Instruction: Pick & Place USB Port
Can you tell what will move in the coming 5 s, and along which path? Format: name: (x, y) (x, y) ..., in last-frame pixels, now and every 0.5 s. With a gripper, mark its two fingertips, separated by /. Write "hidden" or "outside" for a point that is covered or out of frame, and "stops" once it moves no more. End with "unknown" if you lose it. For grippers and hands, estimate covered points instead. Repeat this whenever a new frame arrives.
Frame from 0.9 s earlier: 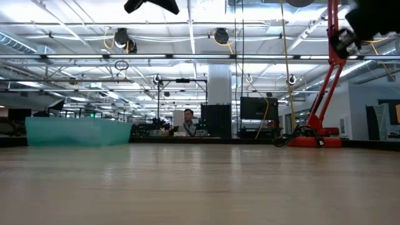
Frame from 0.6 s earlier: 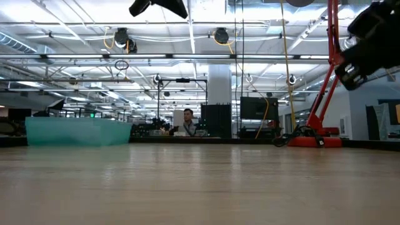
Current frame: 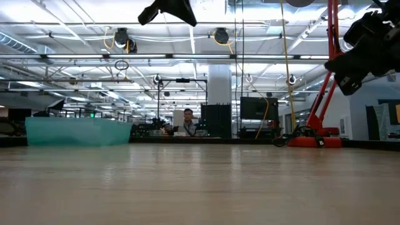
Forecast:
robot's left gripper: (197, 22)/(197, 22) (198, 19)/(198, 19) (198, 19)/(198, 19) (198, 21)/(198, 21) (200, 17)/(200, 17) (161, 27)/(161, 27) (110, 17)/(110, 17) (86, 18)/(86, 18) (88, 11)/(88, 11) (93, 33)/(93, 33) (94, 51)/(94, 51)
robot's right gripper: (330, 72)/(330, 72) (319, 70)/(319, 70) (314, 81)/(314, 81) stops

